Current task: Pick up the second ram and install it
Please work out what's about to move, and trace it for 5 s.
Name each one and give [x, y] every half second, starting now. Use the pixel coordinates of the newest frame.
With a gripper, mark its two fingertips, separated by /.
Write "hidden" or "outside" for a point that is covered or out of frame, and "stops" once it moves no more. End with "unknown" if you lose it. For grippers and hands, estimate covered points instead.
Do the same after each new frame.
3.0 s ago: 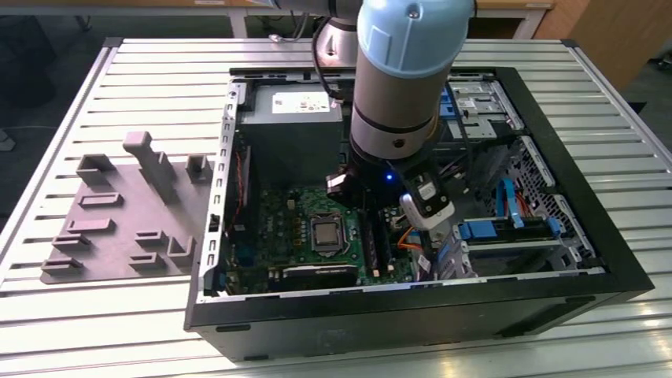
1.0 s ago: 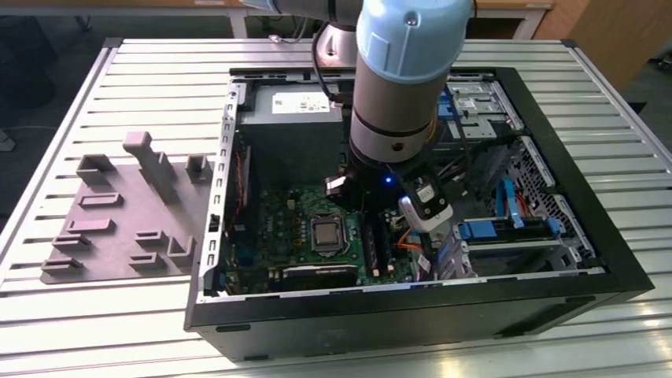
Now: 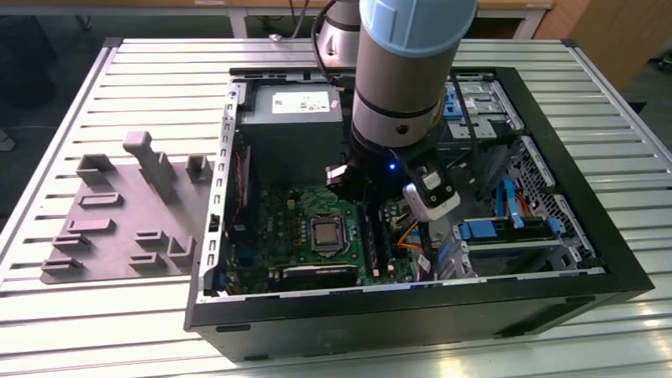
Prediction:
gripper: [374, 212]/[368, 213] [374, 212]/[368, 212] [374, 212]/[369, 212] [372, 212]/[371, 212] [372, 212]/[371, 212] [372, 212]/[371, 212] [371, 210]/[371, 210] [370, 205]/[370, 205] [370, 201]/[369, 201] [369, 197]/[368, 197] [368, 193]/[368, 193]

